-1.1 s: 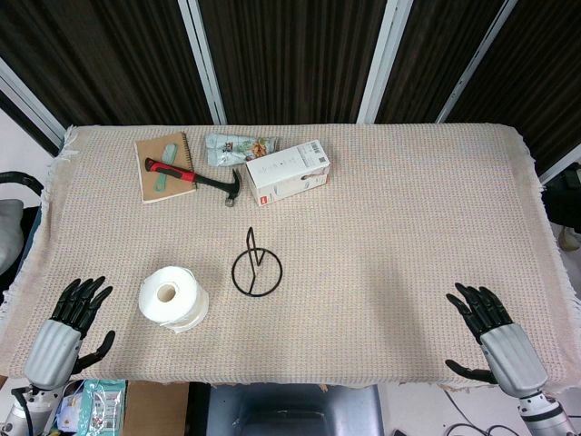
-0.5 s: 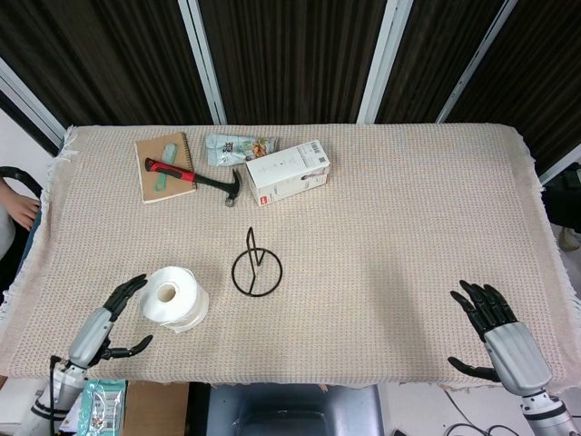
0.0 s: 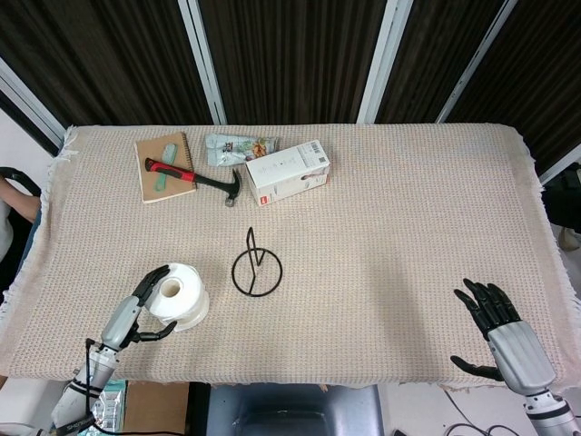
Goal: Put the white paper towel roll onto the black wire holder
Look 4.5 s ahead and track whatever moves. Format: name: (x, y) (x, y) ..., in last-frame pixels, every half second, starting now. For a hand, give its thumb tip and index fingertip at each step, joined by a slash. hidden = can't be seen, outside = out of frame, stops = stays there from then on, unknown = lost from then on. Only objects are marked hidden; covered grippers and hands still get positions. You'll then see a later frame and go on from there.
white paper towel roll: (176, 296) (178, 290) (151, 256) (184, 221) (236, 218) (251, 226) (255, 232) (254, 233) (251, 247) (249, 263)
left robot hand: (174, 322)/(168, 271) (177, 304)/(166, 260) (148, 277)/(130, 233) (182, 251)/(161, 197) (238, 247)/(225, 193) (253, 255)/(245, 202) (257, 261)/(249, 202) (256, 261)/(244, 196) (255, 258)/(243, 198) (255, 253)/(242, 199)

